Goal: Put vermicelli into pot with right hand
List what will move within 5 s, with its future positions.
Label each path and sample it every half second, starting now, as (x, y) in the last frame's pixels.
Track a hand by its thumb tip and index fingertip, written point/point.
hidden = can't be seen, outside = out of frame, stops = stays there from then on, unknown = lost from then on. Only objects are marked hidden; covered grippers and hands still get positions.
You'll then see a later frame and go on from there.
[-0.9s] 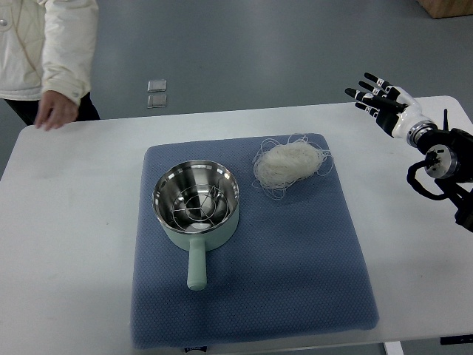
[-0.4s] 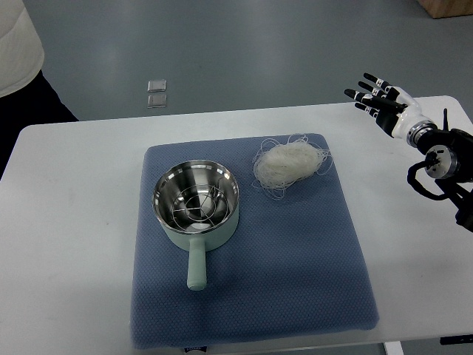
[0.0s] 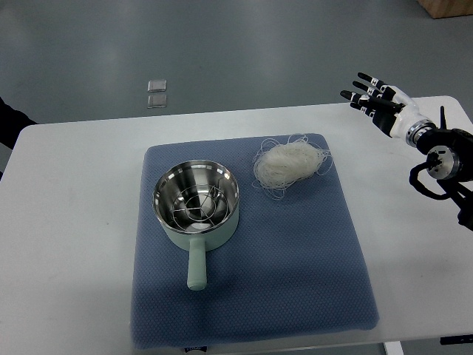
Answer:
white vermicelli bundle: (289, 163) (289, 163) (289, 163) (289, 163) (288, 164) (286, 165) (255, 168) (217, 172) (180, 176) (186, 194) (189, 199)
black and white robot hand: (341, 93)/(358, 75) (331, 96)/(345, 73) (315, 124)/(304, 91) (299, 152)/(264, 110) (299, 166)/(265, 130) (299, 181)/(266, 149) (269, 183)/(236, 150) (233, 182)/(198, 148) (197, 182)/(161, 145) (203, 190)/(160, 152) (222, 135)/(189, 78)

